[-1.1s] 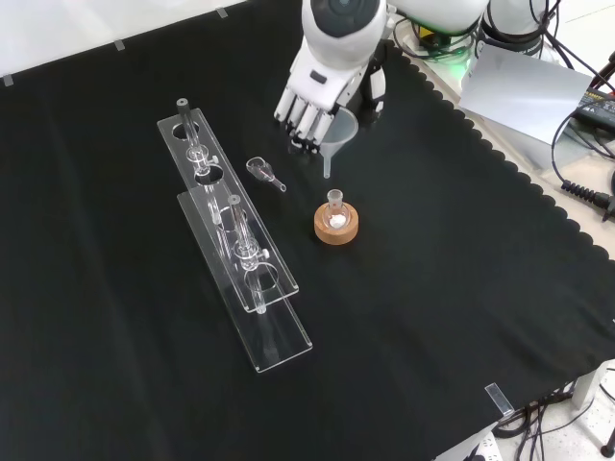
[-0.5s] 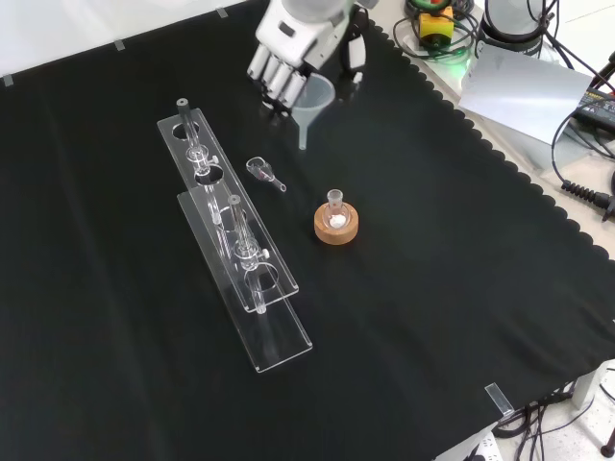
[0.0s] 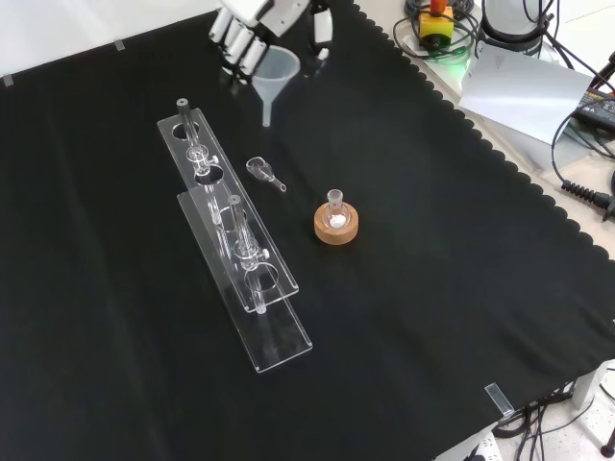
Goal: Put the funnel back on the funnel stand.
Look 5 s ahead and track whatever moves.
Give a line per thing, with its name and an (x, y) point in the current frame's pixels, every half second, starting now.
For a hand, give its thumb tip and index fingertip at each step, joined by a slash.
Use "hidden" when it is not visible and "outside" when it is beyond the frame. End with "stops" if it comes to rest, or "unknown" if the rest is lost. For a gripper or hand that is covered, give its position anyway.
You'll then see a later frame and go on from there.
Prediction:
translucent plastic funnel: (273, 77) (234, 64) (200, 56) (184, 64) (179, 70) (182, 88) (182, 94) (180, 99) (179, 107) (180, 119) (180, 119)
white five-fingered robot hand: (316, 72)/(238, 90) (277, 63)/(196, 75) (241, 57)/(159, 64) (224, 65)/(140, 73) (219, 72)/(136, 80) (221, 91)/(139, 100) (221, 95)/(140, 106) (220, 100)/(138, 113) (220, 104)/(136, 118) (227, 98)/(140, 108) (239, 69)/(150, 73)

